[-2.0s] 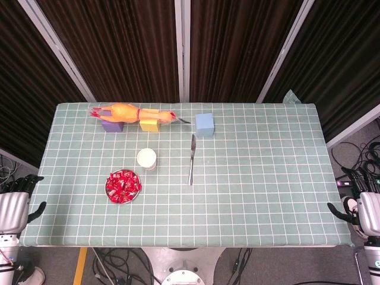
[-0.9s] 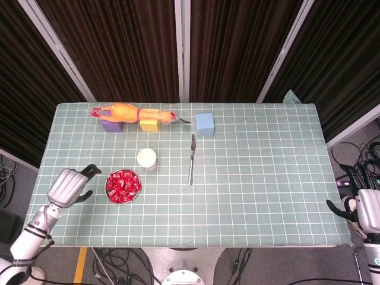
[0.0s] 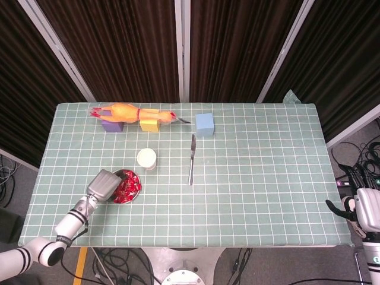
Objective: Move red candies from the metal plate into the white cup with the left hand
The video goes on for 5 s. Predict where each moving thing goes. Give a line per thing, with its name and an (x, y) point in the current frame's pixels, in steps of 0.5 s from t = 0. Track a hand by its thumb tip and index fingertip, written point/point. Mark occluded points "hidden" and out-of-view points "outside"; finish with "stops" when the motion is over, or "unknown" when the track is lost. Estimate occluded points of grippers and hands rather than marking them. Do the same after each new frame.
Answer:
red wrapped candy: (118, 183) (119, 184) (126, 176) (145, 157) (149, 157) (148, 161) stops
left robot hand: (116, 195)/(126, 178) (118, 189)/(125, 179) (126, 180)/(132, 170) (143, 160)/(148, 149) (147, 159)/(152, 149) (146, 159)/(153, 145) (146, 157)/(154, 141) (129, 185)/(141, 167) (127, 195)/(139, 180) (127, 194)/(136, 182) (129, 191)/(134, 182)

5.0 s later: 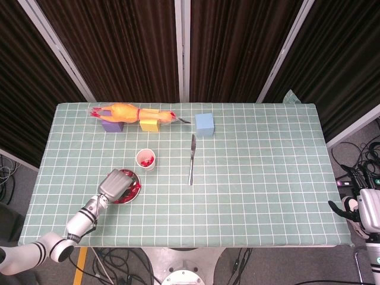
round metal plate: (123, 186) (123, 186) (123, 186) (123, 186) (123, 186) (123, 186) (123, 186) (122, 188) (122, 192) (122, 195) (122, 195)
red wrapped candy: hidden (132, 168) (144, 154) (148, 158) stops
red wrapped candy: hidden hidden hidden hidden (112, 180) (112, 180) hidden hidden hidden hidden (134, 162)
left robot hand: (129, 191)/(134, 182) (131, 173)/(138, 161) (143, 158)/(150, 147) (145, 159)/(154, 148) (128, 170)/(136, 154) (114, 186)/(122, 168) (110, 191)/(118, 174) (111, 189)/(119, 175) (114, 187)/(122, 175) (120, 181)/(126, 170) (134, 166)/(140, 153)

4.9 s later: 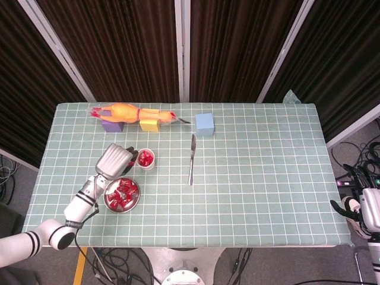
red wrapped candy: (131, 163) (145, 157) hidden (143, 159) stops
red wrapped candy: (113, 197) (113, 197) hidden (113, 197) (113, 197) hidden hidden hidden hidden hidden (126, 175)
left robot hand: (131, 167)/(137, 154) (143, 160)/(150, 148) (146, 163)/(155, 150) (139, 169)/(150, 148) (119, 192)/(129, 174) (114, 202)/(122, 188) (115, 202)/(124, 189) (117, 200)/(125, 188) (119, 198)/(127, 187) (122, 192)/(129, 182) (134, 172)/(141, 161)

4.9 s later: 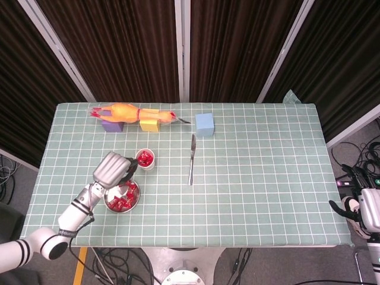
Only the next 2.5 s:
red wrapped candy: (126, 175) hidden hidden (146, 159) stops
left robot hand: (130, 175)/(137, 163) (149, 162)/(154, 151) (143, 162)/(152, 147) (124, 161)/(133, 141) (83, 171)/(86, 146) (55, 189)/(54, 162)

